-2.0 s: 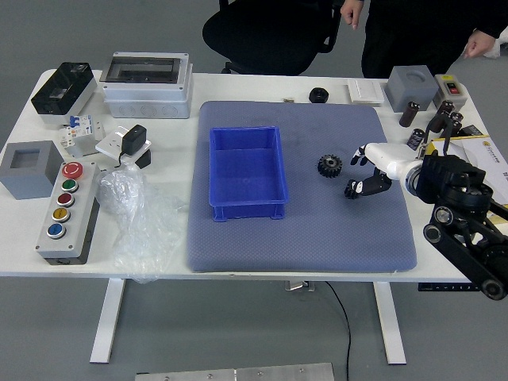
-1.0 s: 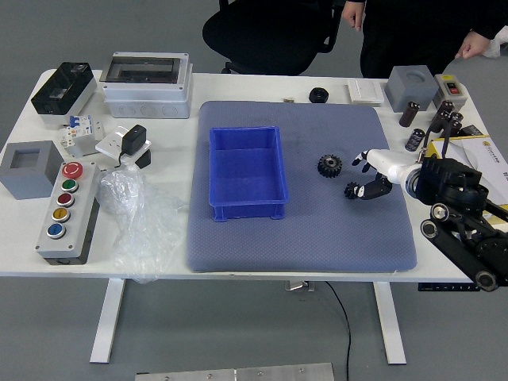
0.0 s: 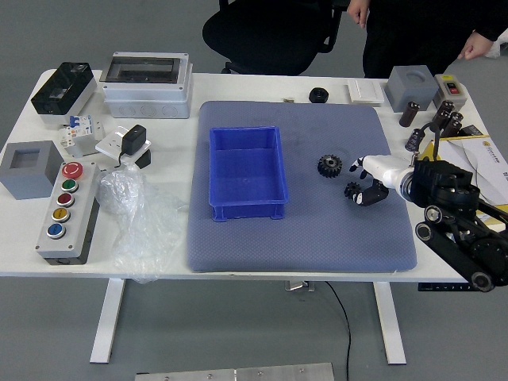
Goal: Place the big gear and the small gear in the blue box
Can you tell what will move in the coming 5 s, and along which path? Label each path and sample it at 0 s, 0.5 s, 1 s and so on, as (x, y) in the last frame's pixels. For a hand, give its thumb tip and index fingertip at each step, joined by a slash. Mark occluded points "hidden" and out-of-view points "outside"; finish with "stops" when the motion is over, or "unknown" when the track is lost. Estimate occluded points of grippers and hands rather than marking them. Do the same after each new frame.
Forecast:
white and black robot hand: (350, 196)/(351, 170) (349, 199)/(349, 177) (349, 199)/(348, 178) (349, 200)/(347, 181) (347, 201)/(346, 183) (349, 200)/(347, 184) (350, 201)/(348, 185) (349, 199)/(347, 184) (348, 196)/(348, 183) (348, 192)/(349, 180) (356, 180)/(358, 169)
human hand on the left: (363, 26)/(357, 24) (366, 17)/(362, 19) (371, 13)/(369, 15) (352, 13)/(354, 15) (333, 12)/(335, 17) (333, 15)/(338, 21) (334, 18)/(338, 24) stops
human hand on the right: (459, 57)/(466, 60) (460, 53)/(460, 59) (453, 27)/(447, 37) (438, 34)/(439, 42) (437, 59)/(445, 61) (424, 59)/(431, 61) (432, 59)/(440, 60) stops

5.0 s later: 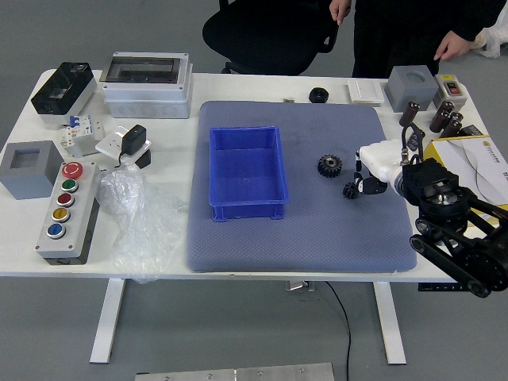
small black gear: (351, 190) (351, 190) (351, 190) (351, 190) (351, 190) (351, 190) (351, 190) (350, 190) (353, 184) (363, 166) (362, 148)
white and black robot hand: (356, 180)/(358, 169) (354, 183)/(357, 172) (351, 190)/(352, 168) (349, 197)/(350, 169) (349, 198)/(351, 174) (349, 200)/(351, 180) (349, 200)/(350, 182) (349, 199)/(349, 181) (352, 192)/(352, 174) (362, 174)/(363, 156) (362, 157)/(361, 138)
human hand on the right: (434, 59)/(442, 60) (437, 59)/(444, 60) (438, 58)/(445, 60) (435, 59)/(442, 61) (428, 61)/(435, 63) (431, 60)/(438, 62) (432, 61)/(440, 63) (432, 61)/(440, 63) (434, 60)/(442, 62) (439, 60)/(446, 61) (444, 65)/(452, 67)

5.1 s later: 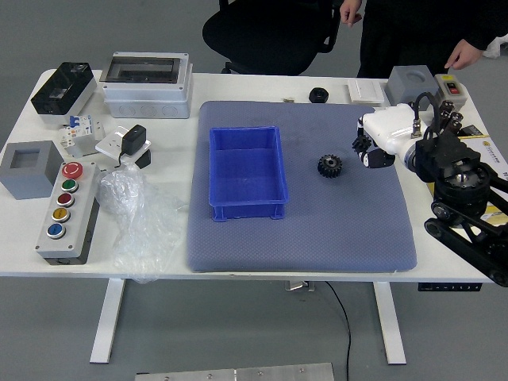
small black gear: (361, 144) (322, 133) (268, 141) (240, 171) (244, 183) stops
white and black robot hand: (361, 154)/(360, 135) (324, 144)/(320, 123) (270, 152)/(264, 131) (241, 179)/(237, 160) (240, 183)/(237, 146) (288, 170)/(287, 129) (325, 170)/(320, 139) (340, 165)/(328, 136) (336, 169)/(322, 141) stops
human hand on the left: (344, 21)/(349, 26) (400, 22)/(396, 25) (423, 28)/(418, 31) (420, 36)/(411, 44) (420, 35)/(413, 42) (420, 34)/(414, 40) (418, 33)/(412, 40) (416, 33)/(409, 41) (411, 38)/(402, 46) (409, 41)/(400, 48) (409, 43)/(400, 49)
human hand on the right: (445, 67)/(453, 68) (480, 87)/(486, 90) (489, 94)/(495, 100) (494, 109)/(501, 109) (495, 99)/(493, 107) (490, 98)/(496, 103) (489, 98)/(498, 101) (491, 100)/(500, 101) (493, 103)/(501, 104) stops

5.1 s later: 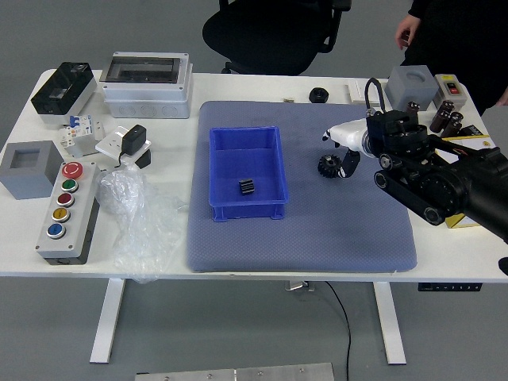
big black gear: (329, 166) (329, 166) (329, 166) (329, 166) (329, 166) (329, 166) (329, 166) (329, 166) (329, 166) (336, 162) (350, 152)
white and black robot hand: (337, 169)/(325, 139) (339, 174)/(329, 145) (337, 170)/(327, 145) (334, 170)/(323, 146) (335, 174)/(325, 151) (335, 176)/(325, 154) (334, 177)/(324, 155) (333, 176)/(323, 156) (331, 175)/(323, 156) (338, 170)/(329, 150) (352, 161)/(343, 141)
human hand on the left: (409, 43)/(400, 49) (409, 43)/(399, 48) (408, 43)/(399, 48) (407, 42)/(397, 47) (407, 42)/(396, 47) (407, 43)/(397, 47) (407, 42)/(396, 47) (406, 41)/(395, 46) (405, 38)/(395, 43) (381, 35)/(375, 41) (340, 39)/(336, 43)
human hand on the right: (497, 104)/(503, 105) (495, 103)/(502, 104) (494, 103)/(502, 104) (494, 103)/(502, 104) (495, 103)/(502, 104) (494, 104)/(502, 104) (493, 104)/(502, 104) (492, 103)/(501, 103) (488, 102)/(496, 102) (474, 94)/(481, 95) (447, 78)/(453, 81)

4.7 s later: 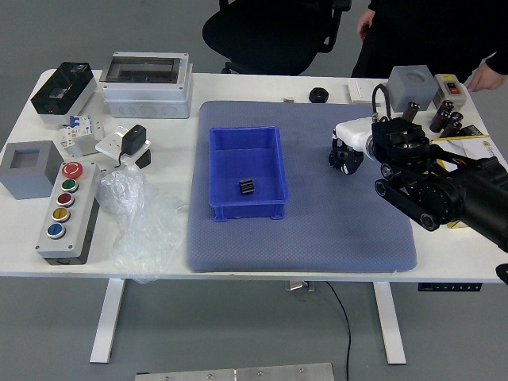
big black gear: (341, 159) (356, 148) (341, 136) (300, 124) (251, 143) (242, 156) (231, 192) (228, 202) stops
white and black robot hand: (343, 167)/(334, 148) (358, 157)/(349, 137) (346, 147)/(333, 124) (308, 136)/(290, 110) (260, 156)/(240, 129) (250, 168)/(231, 142) (248, 178)/(236, 146) (262, 164)/(247, 121) (290, 152)/(284, 106) (329, 121)/(333, 87) (383, 84)/(391, 52)
human hand on the left: (365, 35)/(362, 40) (324, 41)/(319, 45) (320, 42)/(315, 47) (317, 37)/(314, 42) (292, 36)/(291, 41) (242, 36)/(239, 40) (224, 41)/(222, 46) (225, 44)/(223, 49) (240, 52)/(239, 56) (234, 43)/(231, 47) (219, 35)/(213, 33)
human hand on the right: (468, 89)/(474, 91) (433, 71)/(439, 74) (432, 69)/(437, 70) (428, 68)/(433, 70) (413, 65)/(419, 69) (357, 59)/(363, 61) (339, 52)/(345, 54) (341, 50)/(347, 52) (353, 43)/(358, 44) (342, 44)/(348, 45) outside

